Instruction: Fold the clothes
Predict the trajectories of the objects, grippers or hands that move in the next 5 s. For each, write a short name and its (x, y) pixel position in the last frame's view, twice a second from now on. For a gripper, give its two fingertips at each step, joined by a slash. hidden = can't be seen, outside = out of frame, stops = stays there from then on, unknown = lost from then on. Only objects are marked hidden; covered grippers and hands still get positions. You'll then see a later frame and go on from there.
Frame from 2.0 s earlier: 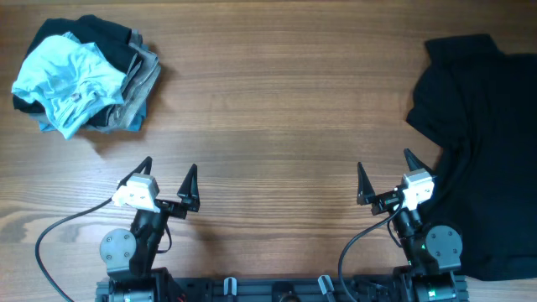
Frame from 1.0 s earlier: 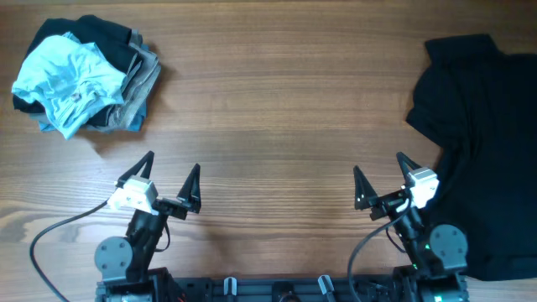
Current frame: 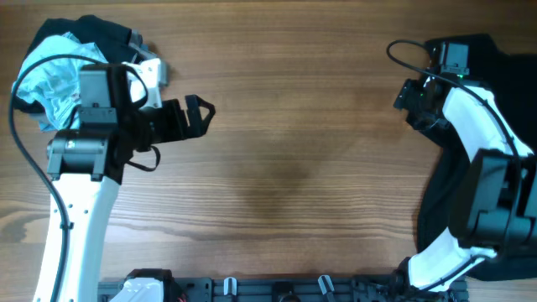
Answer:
black T-shirt: (492, 158) (466, 153) (368, 149) (356, 151) (309, 143) (289, 132) (323, 123) (337, 119) stops
robot's left gripper: (174, 115)/(213, 110) (171, 120)/(211, 115) (134, 116)/(181, 108) (244, 106)/(260, 113) (231, 105)/(231, 105) (162, 123)/(187, 117) (166, 106)/(200, 99) (180, 105)/(215, 99) (171, 93)/(210, 87) (172, 100)/(210, 94) (236, 138)/(246, 139)
robot's right gripper: (402, 101)/(431, 114) (396, 109)/(397, 109) (220, 171)/(236, 160) (375, 93)/(399, 102) (384, 106)/(414, 119) (403, 115)/(430, 134) (427, 109)/(427, 109) (456, 97)/(471, 115) (456, 136)/(484, 161) (407, 213)/(414, 225) (422, 189)/(439, 220)

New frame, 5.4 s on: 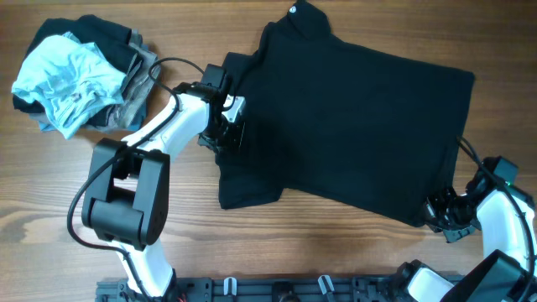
black T-shirt: (337, 119) (339, 120) (339, 121) (323, 120) (302, 119) (289, 119) (304, 122) (312, 123) (312, 123) (312, 123) (314, 119)
robot's left gripper: (234, 147)/(242, 148) (229, 145)/(247, 147) (220, 128)/(233, 129) (227, 111)/(237, 114) (173, 111)/(173, 111) (153, 115)/(179, 107) (139, 107)/(173, 98) (216, 201)/(239, 199) (234, 225)/(252, 222) (237, 215)/(237, 215) (233, 208)/(233, 208)
robot's right gripper: (425, 219)/(425, 219) (442, 218)/(446, 229) (440, 227)/(442, 233) (419, 171)/(426, 181) (417, 175)/(425, 187) (381, 169)/(401, 187) (436, 136)/(451, 151) (429, 170)/(447, 197) (427, 171)/(446, 200) (430, 186)/(446, 212) (439, 201)/(439, 202)

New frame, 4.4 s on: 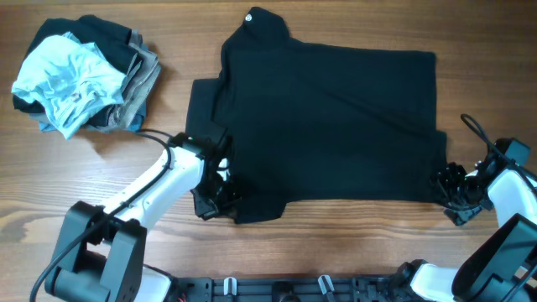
black T-shirt: (312, 123) (313, 123) (319, 102) (321, 96) (319, 96) (322, 101) (325, 107) (327, 110) (330, 112) (331, 112) (317, 128)
robot's left gripper: (236, 218)/(236, 218) (237, 211)/(237, 211) (234, 132)/(234, 132) (225, 112)/(225, 112) (203, 132)/(231, 129) (218, 153)/(226, 152) (203, 152)/(230, 148) (202, 126)/(202, 126) (200, 142)/(219, 140) (200, 135)/(226, 133) (195, 168)/(195, 168)
robot's right gripper: (429, 184)/(446, 211) (435, 207)/(435, 208) (447, 146)/(447, 147) (433, 120)/(434, 122) (418, 123)/(435, 150) (412, 145)/(432, 169) (406, 156)/(406, 157) (421, 174)/(422, 175) (426, 176)/(426, 176) (425, 177)/(426, 177) (422, 186)/(422, 186)

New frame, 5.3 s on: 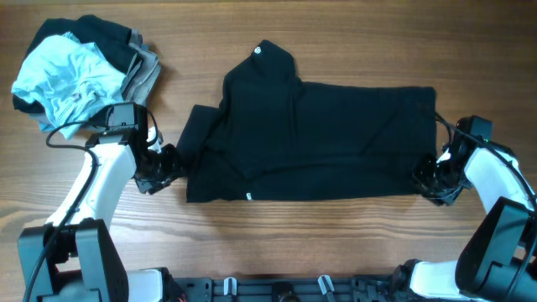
black T-shirt: (305, 139) (305, 139) (305, 140) (305, 140) (305, 139) (305, 139) (305, 138) (305, 136) (305, 128) (305, 136) (305, 155)
robot's left gripper: (171, 182)/(187, 172) (195, 74)/(215, 72) (234, 60)/(250, 62) (231, 80)/(231, 80) (223, 78)/(249, 83) (225, 78)/(250, 81) (235, 50)/(259, 54) (257, 58)/(260, 59) (247, 46)/(247, 46) (242, 66)/(242, 66) (222, 138)/(222, 138)
robot's right gripper: (411, 183)/(423, 193) (429, 102)/(447, 111) (419, 106)/(437, 116) (424, 89)/(445, 100) (427, 82)/(448, 91) (428, 93)/(428, 93) (414, 89)/(414, 89) (416, 92)/(417, 92) (447, 85)/(452, 87) (434, 91)/(436, 92) (436, 117)/(437, 118)

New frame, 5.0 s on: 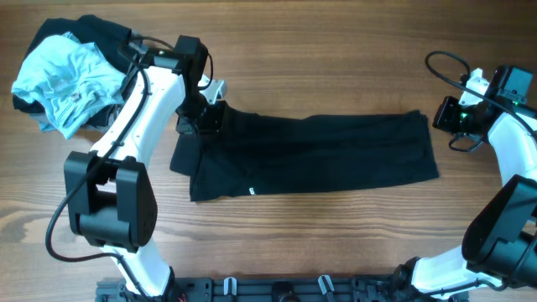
black T-shirt: (305, 155) (305, 155) (305, 155) (305, 155) (303, 157) (300, 158) (297, 158) (294, 158) (307, 152) (294, 152) (322, 144)
robot's left gripper: (222, 138)/(222, 138) (225, 130)/(225, 130) (225, 129)/(225, 129) (225, 126)/(225, 126) (220, 146)/(220, 146) (212, 158)/(228, 157) (218, 166)/(226, 166) (212, 161)/(220, 160) (184, 128)/(193, 126) stops
robot's right gripper: (436, 117)/(437, 118) (404, 110)/(421, 115) (406, 114)/(418, 117) (422, 106)/(422, 106) (431, 140)/(432, 140) (421, 137)/(446, 151) (416, 145)/(449, 165) (397, 152)/(410, 159) (433, 116)/(434, 117) (328, 140)/(330, 140) (458, 110)/(460, 111)

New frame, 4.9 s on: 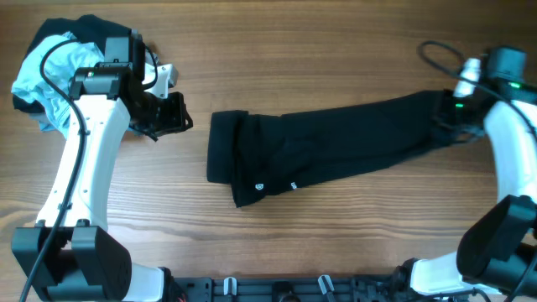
black T-shirt: (319, 144) (334, 143) (323, 148) (323, 148) (323, 148) (323, 148) (323, 148) (331, 145) stops
robot's left gripper: (181, 126)/(192, 124) (181, 126)/(192, 124) (177, 127)/(196, 123) (178, 133)/(197, 129) (181, 132)/(199, 129) (249, 169)/(278, 168) (235, 167)/(265, 161) (271, 165)/(289, 162) (263, 165)/(263, 165) (250, 155)/(277, 153) (257, 165)/(257, 165)
robot's right gripper: (441, 116)/(444, 117) (432, 109)/(434, 109) (378, 124)/(393, 124) (391, 130)/(392, 130) (362, 128)/(363, 128) (364, 128)/(368, 129) stops

